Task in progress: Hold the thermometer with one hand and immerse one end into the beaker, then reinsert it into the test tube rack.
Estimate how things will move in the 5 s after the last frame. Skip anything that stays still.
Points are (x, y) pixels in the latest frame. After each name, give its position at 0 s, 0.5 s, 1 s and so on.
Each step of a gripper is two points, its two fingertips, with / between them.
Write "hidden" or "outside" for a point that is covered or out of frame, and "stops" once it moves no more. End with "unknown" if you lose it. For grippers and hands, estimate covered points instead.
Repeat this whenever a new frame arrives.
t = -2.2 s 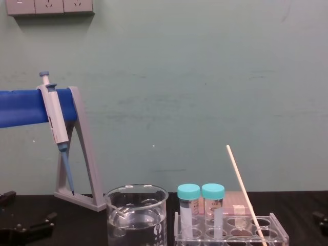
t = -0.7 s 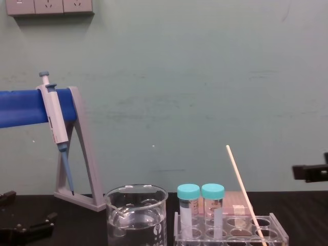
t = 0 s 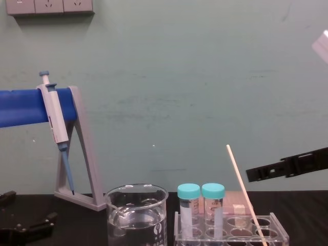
thin wooden stick (thermometer): (250, 204) (250, 204) (250, 204) (250, 203) (251, 202) (250, 179) (250, 143) (218, 93) (168, 97) (142, 133) (137, 153)
right gripper: (248, 176)/(250, 174) (230, 179)/(233, 177) (220, 192)/(222, 190) (224, 187)/(226, 185) (228, 181)/(229, 179) (230, 158)/(230, 156) (232, 121)/(232, 119) (200, 67)/(199, 65) (150, 72)/(149, 70) (126, 109)/(125, 107) (121, 128)/(120, 127)

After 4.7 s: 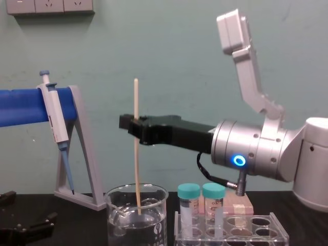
thin wooden stick (thermometer): (137, 147) (137, 157) (137, 167) (137, 175) stops
right gripper: (121, 123)/(120, 121) (121, 132)/(120, 130) (121, 141)/(119, 140) (120, 149)/(119, 147) stops

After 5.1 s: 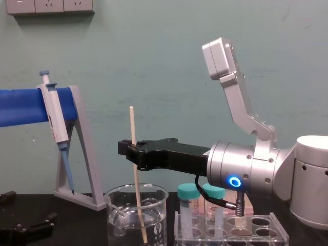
thin wooden stick (thermometer): (137, 175) (137, 175) (137, 175) (148, 122) (187, 128) (226, 134) (264, 139) (261, 154) (258, 163) (254, 170) (257, 170)
right gripper: (120, 149)/(119, 147) (120, 149)/(119, 147) (120, 149)/(119, 147) (134, 97)/(133, 95) (173, 102)/(172, 100) (212, 108)/(211, 106) (252, 113)/(251, 112) (248, 128)/(246, 126) (245, 137)/(243, 136) (241, 144)/(240, 143) (243, 144)/(241, 142)

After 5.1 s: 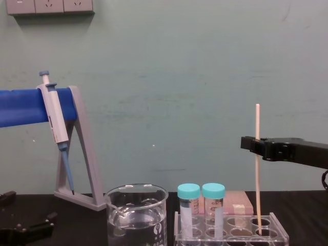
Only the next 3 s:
thin wooden stick (thermometer): (258, 170) (258, 183) (258, 193) (256, 198) (254, 202) (253, 204) (253, 204)
right gripper: (243, 143)/(242, 142) (243, 156)/(242, 155) (243, 167)/(242, 166) (242, 165)/(238, 163) (240, 164)/(234, 160) (256, 171)/(244, 165) (296, 194)/(273, 182)

